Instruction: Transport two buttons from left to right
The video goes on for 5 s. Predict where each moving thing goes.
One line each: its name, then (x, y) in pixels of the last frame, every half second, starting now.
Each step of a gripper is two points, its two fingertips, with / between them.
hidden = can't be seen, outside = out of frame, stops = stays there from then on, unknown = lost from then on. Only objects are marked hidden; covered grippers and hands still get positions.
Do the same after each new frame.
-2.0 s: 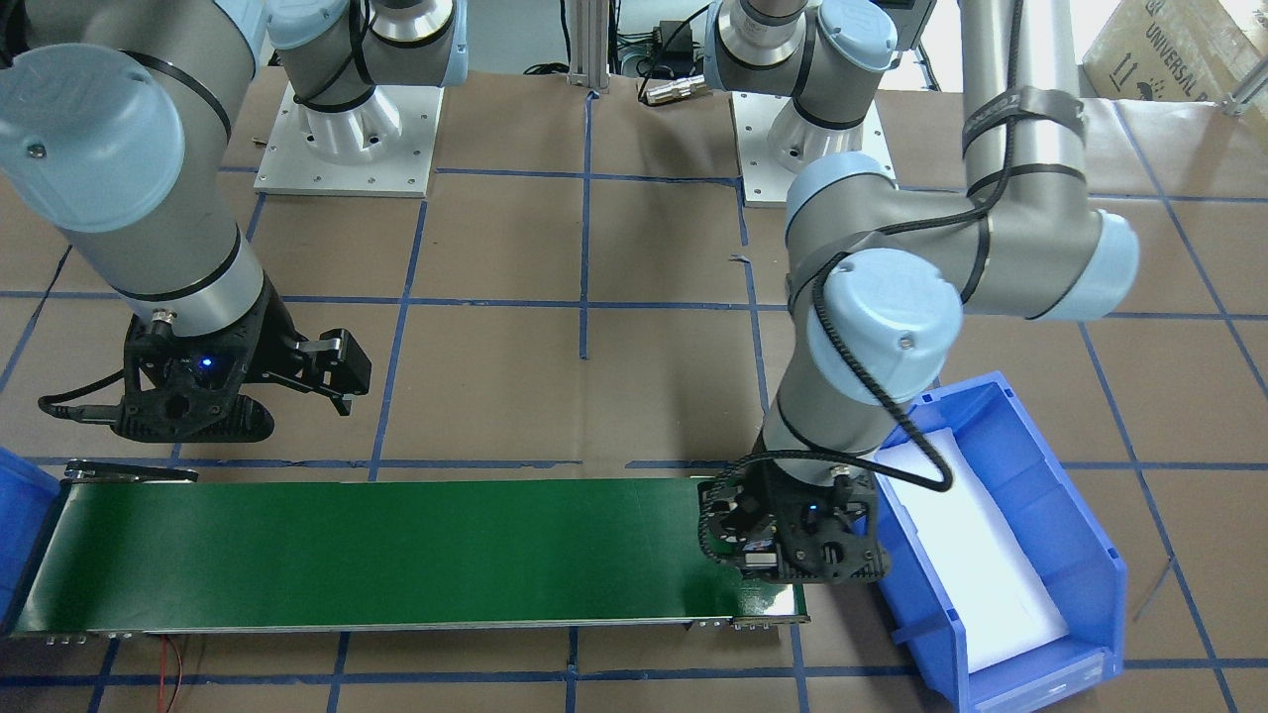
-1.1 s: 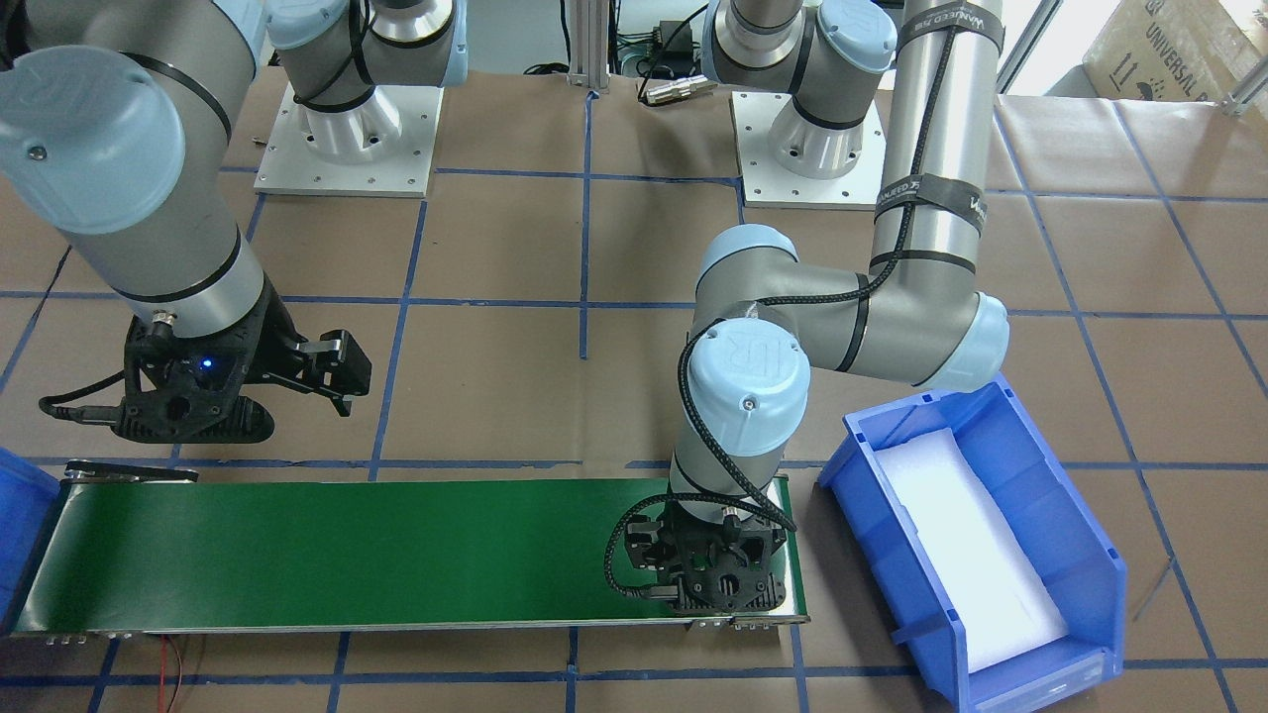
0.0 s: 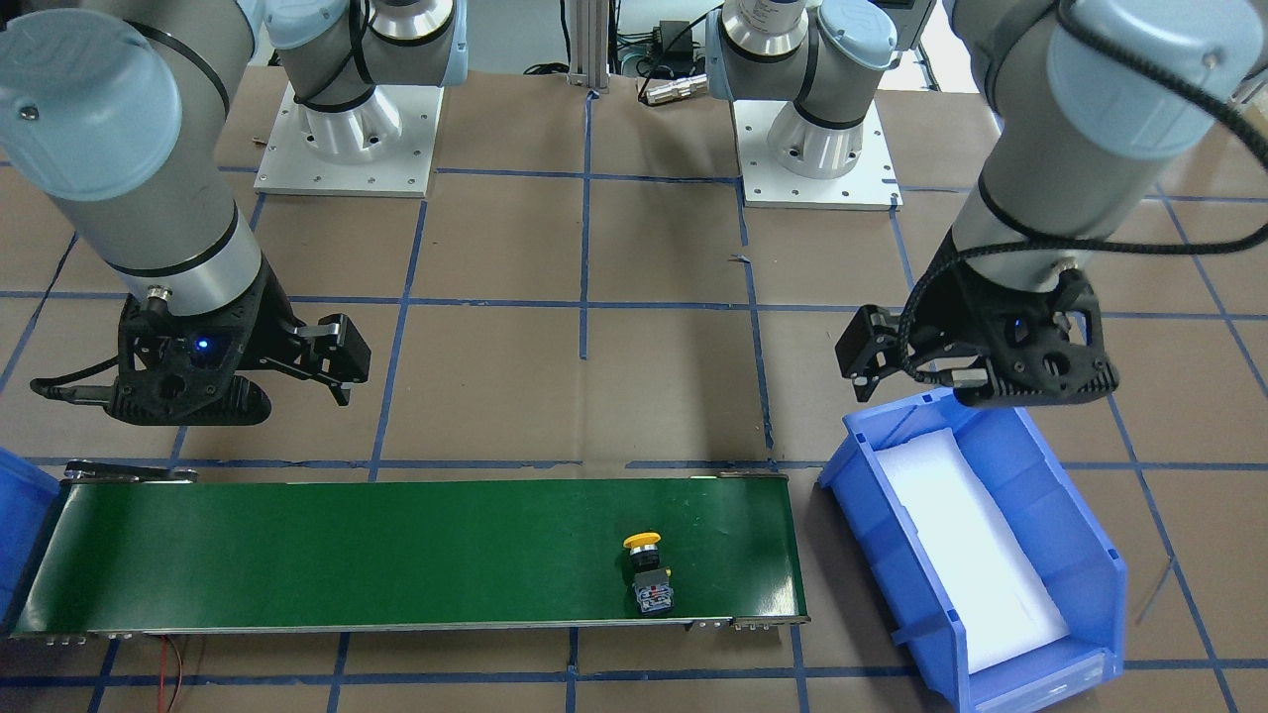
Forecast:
yellow-capped black push button: (648, 572) (634, 574) (620, 574) (606, 574) (592, 574) (578, 574) (563, 575) (548, 576) (533, 576) hidden hidden
robot's left gripper: (958, 394)/(857, 400) (975, 315)/(880, 319) (972, 304)/(879, 310) (991, 299)/(899, 313) (985, 311)/(893, 324) (982, 316)/(890, 329) (964, 319)/(874, 330) stops
robot's right gripper: (342, 397)/(236, 398) (332, 358)/(222, 358) (332, 346)/(221, 346) (340, 345)/(229, 346) (347, 356)/(237, 357) (380, 408)/(276, 413) (474, 517)/(378, 528) (541, 572)/(449, 582) (556, 575)/(466, 584) (560, 595)/(473, 604) (551, 615)/(467, 616)

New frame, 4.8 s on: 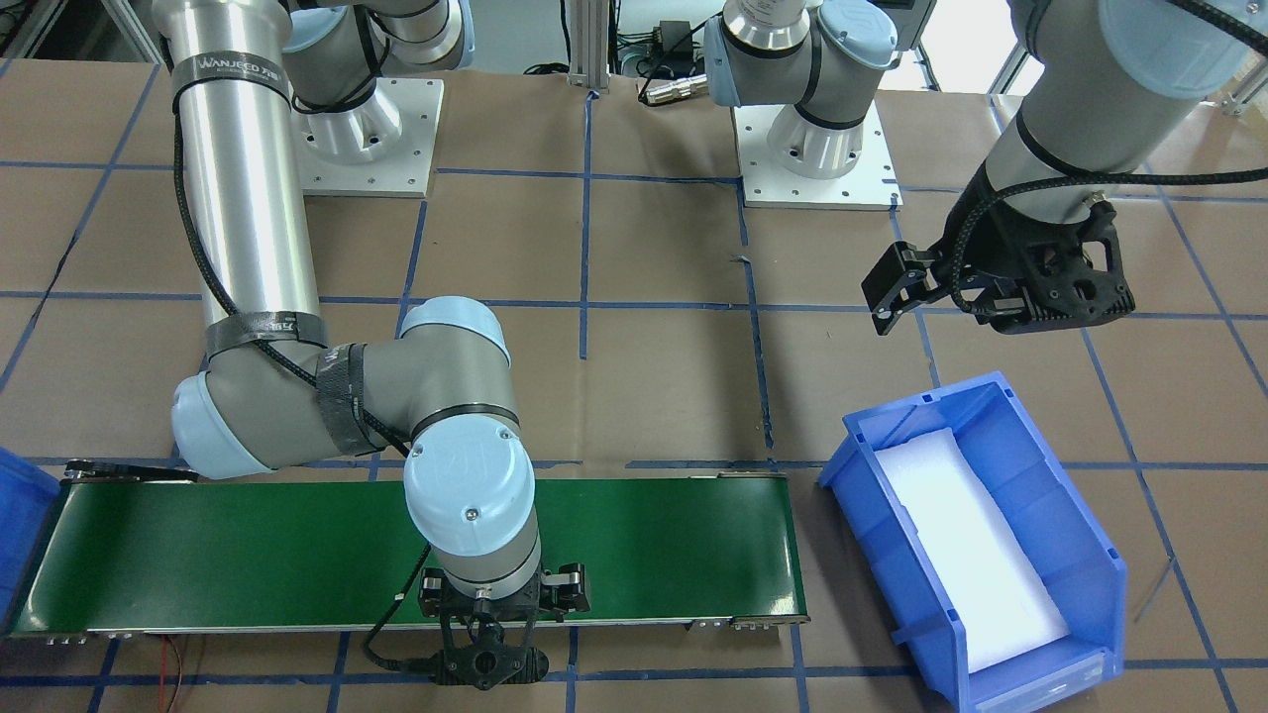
robot's right gripper: (555, 610)/(470, 612) (532, 620)/(471, 621) (451, 617)/(414, 620) (235, 597)/(193, 607) (2, 564)/outside outside outside outside outside outside outside

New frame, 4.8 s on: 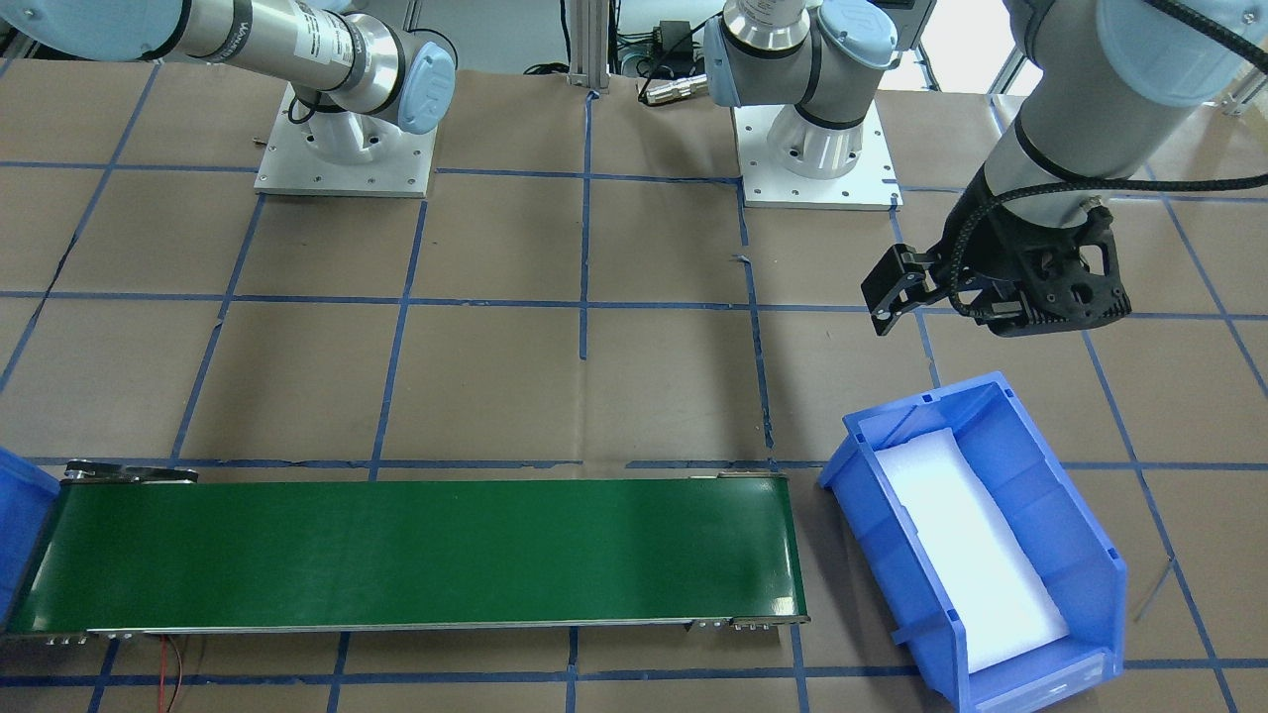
robot's right gripper: outside outside outside outside outside outside outside outside outside (212, 545)/(91, 569) (304, 399)/(188, 418)

